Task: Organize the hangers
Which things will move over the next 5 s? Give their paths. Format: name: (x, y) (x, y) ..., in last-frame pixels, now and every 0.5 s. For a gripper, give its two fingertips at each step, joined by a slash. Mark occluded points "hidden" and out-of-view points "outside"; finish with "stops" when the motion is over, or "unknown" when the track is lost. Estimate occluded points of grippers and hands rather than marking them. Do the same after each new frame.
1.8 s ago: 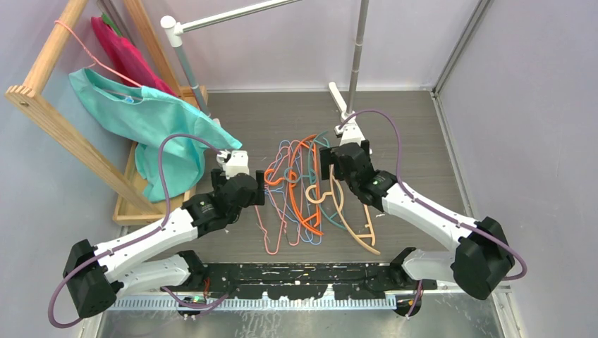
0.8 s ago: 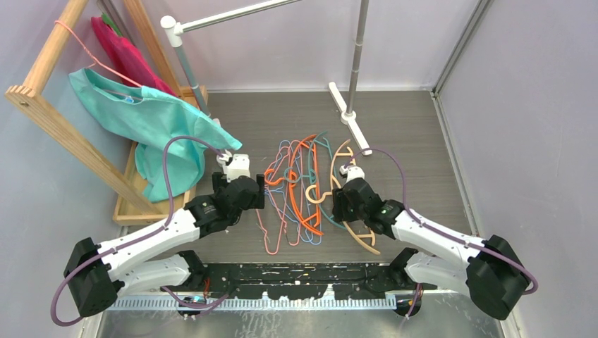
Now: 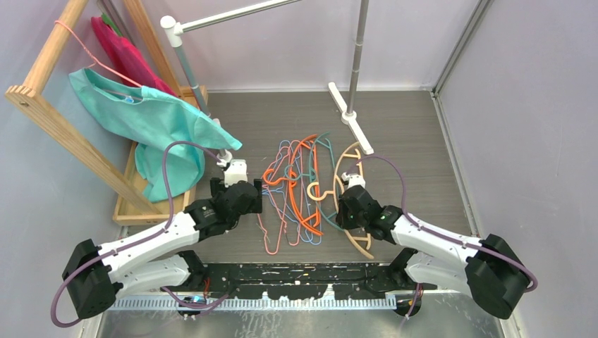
beige plastic hanger: (346, 199) (333, 179) (312, 127) (291, 72) (285, 49) (302, 45) (292, 52) (298, 52) (300, 49) (294, 44) (290, 41)
robot's right gripper: (338, 219)/(340, 219) (324, 197)/(326, 197) (279, 117)/(280, 117) (279, 76)/(280, 76) (277, 59)/(278, 59) (294, 54)/(295, 56) (319, 80)/(334, 87) (314, 180)/(332, 179) (313, 202)/(328, 199) (319, 205)/(321, 204) (314, 200)/(315, 200)

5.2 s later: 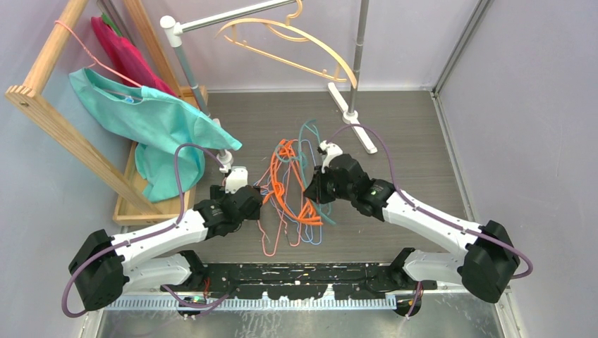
beige plastic hanger: (293, 43) (303, 48) (303, 50) (290, 49) (296, 50) (309, 46) (321, 42) (336, 38) (357, 34) stops
teal plastic hanger: (307, 170) (307, 174) (267, 131) (246, 89) (244, 63) (263, 58) (281, 53) (298, 48) (314, 47) stops
orange plastic hanger: (291, 185) (299, 197) stops
orange plastic hanger: (289, 187) (297, 198) stops
robot's right gripper: (306, 193)/(307, 193) (308, 198)/(309, 198) (274, 167)/(275, 166) (254, 135)/(254, 134) (241, 97)/(242, 97) (245, 82)/(246, 82) (260, 73)/(261, 73) (292, 64)/(292, 64) (310, 61)/(312, 63) (325, 69)/(337, 72) (300, 174)/(316, 169)

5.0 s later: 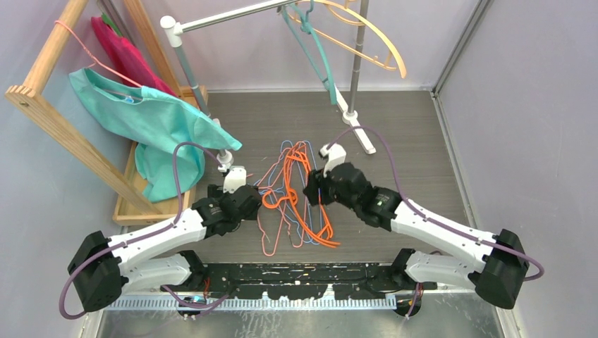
orange plastic hanger: (299, 197) (302, 195) (304, 193) (306, 191) (297, 175) (298, 189) (299, 187) (301, 184) (304, 183) (305, 183) (295, 184)
orange plastic hanger: (297, 198) (300, 197) (302, 195) (305, 193) (297, 180) (297, 191) (298, 190) (300, 188) (302, 187) (303, 187) (296, 187)
robot's left gripper: (221, 205)/(249, 206) (222, 205)/(250, 206) (222, 205)/(250, 206) (222, 205)/(250, 205) (222, 206)/(250, 205) (221, 207)/(249, 207) (221, 208)/(249, 207) (221, 208)/(249, 207) (220, 209)/(248, 207) (220, 210)/(248, 208) (237, 207)/(263, 208)
robot's right gripper: (305, 189)/(320, 183) (301, 221)/(311, 215) (304, 230)/(310, 225) (310, 219)/(310, 219) (300, 202)/(301, 201) (297, 213)/(302, 211) (294, 214)/(298, 212) (295, 209)/(299, 207) (299, 207)/(305, 203) (303, 209)/(307, 207) (295, 195)/(298, 194)

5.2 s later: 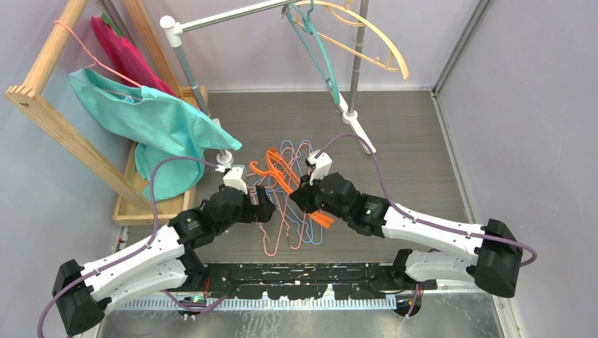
beige plastic hanger: (357, 31) (358, 34) (358, 36) (356, 39) (354, 41) (353, 42) (351, 43) (350, 44) stops
orange plastic hanger: (291, 185) (289, 185) (289, 186) (289, 188) (291, 188) (294, 188) (296, 188) (290, 184) (283, 178) (284, 161) (276, 112)
robot's left gripper: (250, 204)/(274, 205) (255, 195)/(276, 194) (258, 195)/(276, 189) (262, 194)/(278, 186) (266, 194)/(282, 186) (269, 196)/(284, 189) (267, 196)/(282, 190) (269, 189)/(280, 185) (263, 191)/(278, 186) (259, 196)/(274, 190) (252, 204)/(268, 198)
robot's right gripper: (291, 195)/(294, 194) (293, 193)/(295, 192) (288, 194)/(290, 193) (289, 197)/(291, 196) (291, 196)/(293, 195) (292, 199)/(294, 198) (290, 203)/(291, 202) (287, 198)/(289, 198) (286, 189)/(287, 189) (290, 183)/(292, 183) (288, 147)/(290, 147)

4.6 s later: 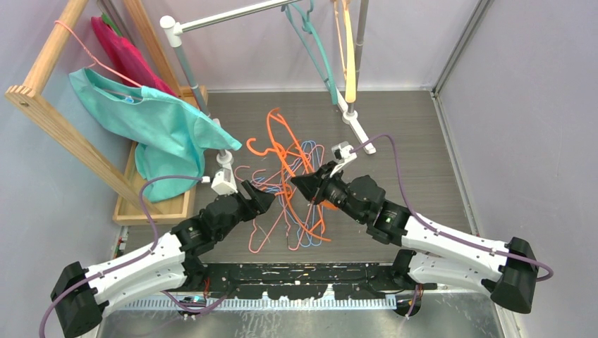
beige plastic hanger: (347, 46) (346, 46) (346, 46) (346, 46) (348, 46) (349, 46) (351, 44) (352, 42) (354, 40) (356, 37) (356, 35)
orange plastic hanger: (285, 156) (273, 101) (268, 64) (259, 51) (264, 54) (267, 56) (258, 56) (260, 56) (263, 55) (275, 54) (276, 52)
robot's left gripper: (257, 200)/(272, 194) (252, 205)/(267, 198) (248, 204)/(263, 198) (244, 205)/(260, 199) (240, 206)/(257, 200) (240, 207)/(256, 200) (235, 211)/(255, 203) (231, 210)/(255, 202) (229, 212)/(254, 204) stops
robot's right gripper: (293, 177)/(294, 177) (281, 139)/(283, 138) (266, 93)/(268, 92) (259, 70)/(260, 70) (268, 63)/(269, 63) (288, 68)/(295, 73) (285, 136)/(300, 136) (299, 213)/(314, 205) (297, 224)/(308, 216) (296, 221)/(299, 219) (296, 221)/(298, 219)

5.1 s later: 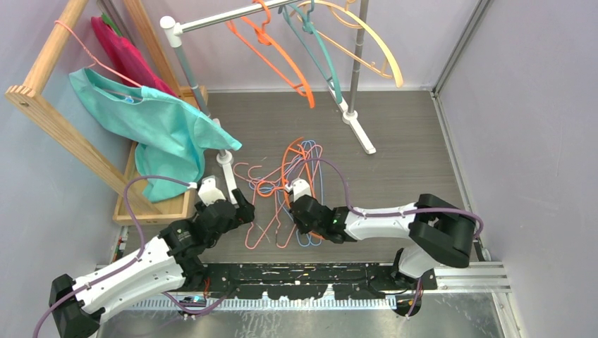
teal plastic hanger: (315, 47) (312, 48) (316, 45) (315, 42) (313, 39) (312, 37) (310, 44) (309, 48) (333, 45) (348, 43) (350, 42)
orange plastic hanger: (275, 51) (270, 50) (271, 49) (271, 50) (272, 51) (276, 52) (285, 52) (299, 51) (324, 48) (340, 46) (339, 43)
orange plastic hanger: (296, 190) (282, 161) (253, 123) (234, 104) (234, 74) (242, 61) (261, 56) (292, 52) (316, 50) (330, 48) (326, 45)
robot's right gripper: (297, 219)/(297, 219) (285, 198)/(286, 197) (259, 156)/(259, 156) (244, 134)/(244, 134) (240, 101)/(241, 101) (242, 87)/(242, 87) (261, 74)/(261, 74) (293, 69)/(293, 70) (316, 63)/(316, 63) (336, 58)/(336, 59) (342, 64)/(346, 72)

